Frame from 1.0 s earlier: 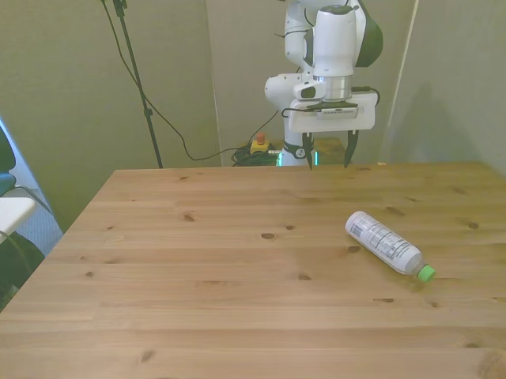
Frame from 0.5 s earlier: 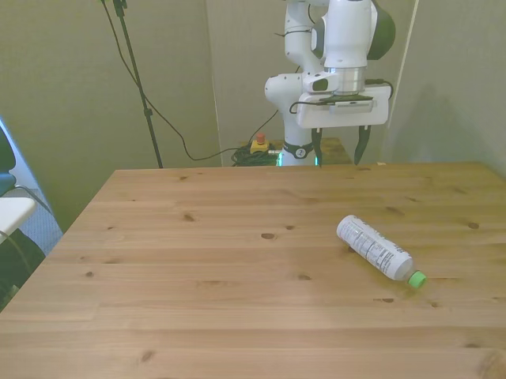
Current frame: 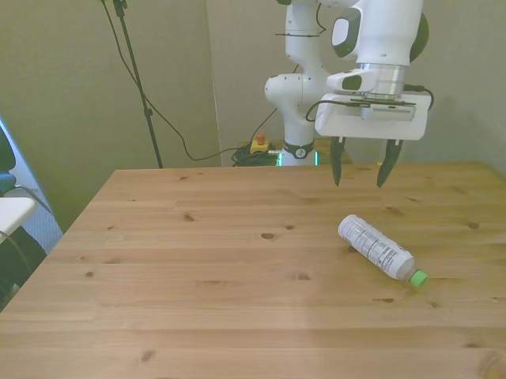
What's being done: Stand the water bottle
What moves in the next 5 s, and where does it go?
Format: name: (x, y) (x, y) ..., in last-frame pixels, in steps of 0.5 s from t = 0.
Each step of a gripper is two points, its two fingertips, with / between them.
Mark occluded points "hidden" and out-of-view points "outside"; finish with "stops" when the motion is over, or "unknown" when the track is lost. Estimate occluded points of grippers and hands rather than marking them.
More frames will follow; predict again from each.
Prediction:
white-labeled water bottle with green cap: (379, 249) (381, 247) (381, 247) (381, 247) (381, 247) (379, 246) (378, 245) (376, 244) (395, 231) (372, 231) (335, 257)
gripper: (338, 180)/(377, 181) (371, 215)/(414, 218) (393, 256)/(435, 256) (402, 280)/(441, 278) (400, 279)/(437, 274) (395, 279)/(433, 275) (395, 279)/(421, 276) (395, 273)/(406, 273) (410, 255)/(423, 256) (374, 233)/(388, 237) (325, 241)/(339, 248)

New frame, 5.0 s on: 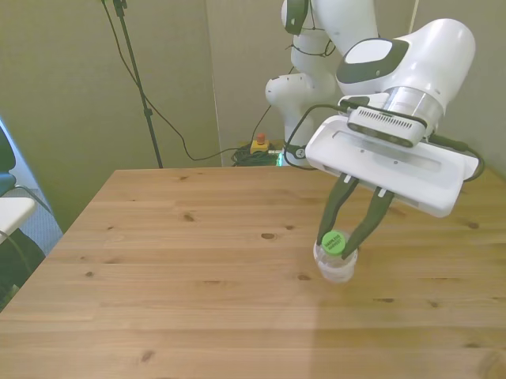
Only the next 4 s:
white-labeled water bottle with green cap: (335, 257) (286, 275) (282, 293) (288, 313) (289, 323) (283, 320) (282, 318) stops
gripper: (325, 241)/(339, 248) (271, 228)/(282, 239) (290, 269)/(301, 282) (292, 290)/(302, 303) (289, 287)/(300, 302) (280, 276)/(306, 312) (277, 265)/(315, 316) (334, 212)/(385, 245) (333, 157)/(376, 175)

